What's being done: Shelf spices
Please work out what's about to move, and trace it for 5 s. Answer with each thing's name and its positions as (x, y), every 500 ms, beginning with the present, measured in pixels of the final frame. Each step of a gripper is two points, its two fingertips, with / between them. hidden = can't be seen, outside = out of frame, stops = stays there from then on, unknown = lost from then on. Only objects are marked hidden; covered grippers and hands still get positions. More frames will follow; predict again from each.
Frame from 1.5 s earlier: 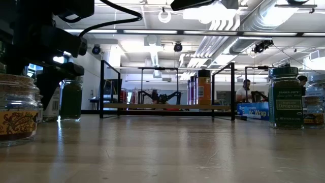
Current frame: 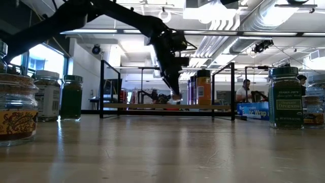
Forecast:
small corked jar of red saffron: (176, 95) (177, 96) (178, 97) (182, 97) (185, 97) (184, 97) (183, 97) (182, 97) (180, 97) stops
robot's left gripper: (175, 93)/(177, 94) (177, 95)/(180, 96) (174, 88)/(177, 90) (175, 94)/(177, 94) (176, 94)/(179, 94) (178, 91)/(182, 90) (183, 88)/(186, 87) (180, 91)/(183, 91) (177, 91)/(181, 92) (177, 91)/(180, 92) (179, 82)/(182, 83)

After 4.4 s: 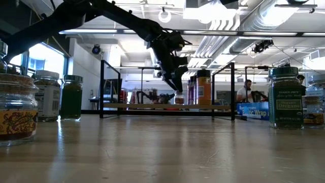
small corked jar with orange label: hidden hidden hidden hidden hidden hidden (192, 7) (158, 69) (172, 84) (175, 90) (177, 93)
robot's left gripper: (177, 91)/(180, 92) (178, 85)/(181, 86) (179, 61)/(182, 59) (157, 43)/(159, 39) (124, 49)/(125, 45) (125, 46)/(127, 42) (125, 47)/(126, 42) (123, 49)/(125, 45) stops
robot's right gripper: (220, 1)/(221, 3) (220, 1)/(221, 3) outside outside outside outside (190, 0)/(191, 13) (156, 71)/(159, 73) (170, 86)/(172, 87) (174, 92)/(176, 92) (175, 95)/(177, 95)

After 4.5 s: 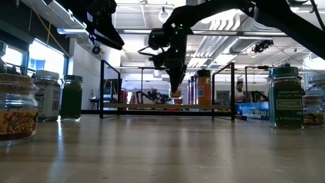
small corked jar with orange label: (175, 90) (177, 93) (178, 96) stops
robot's right gripper: (174, 92)/(176, 92) (175, 95)/(177, 95) (179, 101)/(180, 100) (180, 103)/(181, 102) (177, 93)/(178, 92) (177, 84)/(178, 85) (178, 89)/(178, 89) (177, 86)/(177, 86) (192, 59)/(192, 59) (196, 62)/(196, 62) (197, 76)/(197, 76)

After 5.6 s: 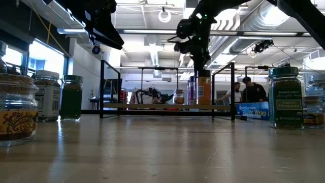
robot's right gripper: (197, 75)/(197, 75) (198, 65)/(198, 65) (197, 69)/(197, 69) (201, 74)/(201, 74) (199, 74)/(199, 74) (201, 76)/(201, 76) (198, 77)/(198, 77) (197, 77)/(198, 77) (197, 77)/(197, 77) (198, 64)/(198, 65) (200, 63)/(200, 63)

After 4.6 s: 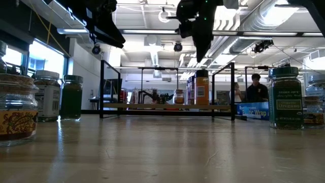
small corked saffron jar: (312, 112) (312, 112) (312, 112) (312, 112) (312, 112) (312, 112) (311, 112) (302, 90) (262, 51) (232, 66) (203, 81)
robot's right gripper: (199, 62)/(199, 63) (201, 64)/(201, 64) (216, 41)/(216, 41) (275, 13)/(274, 14) outside/(304, 72) outside/(303, 102) (319, 105)/(302, 104) (306, 78)/(298, 80) (263, 42)/(260, 44) (173, 56)/(173, 56) (177, 83)/(177, 83)

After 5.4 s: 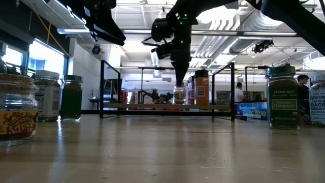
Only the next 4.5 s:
robot's left gripper: (125, 44)/(126, 40) (125, 44)/(126, 40) (125, 44)/(126, 40) (125, 44)/(127, 40) (125, 44)/(126, 39) (125, 44)/(126, 40) (119, 49)/(119, 45) (100, 37)/(99, 34) (86, 44)/(86, 40) (84, 50)/(84, 44)
robot's right gripper: (179, 85)/(179, 85) (180, 89)/(180, 89) (180, 90)/(180, 90) (182, 90)/(182, 89) (181, 89)/(181, 89) (176, 69)/(176, 70) (173, 47)/(171, 50) (139, 30)/(139, 34) (54, 12)/(60, 20) outside/(28, 60)

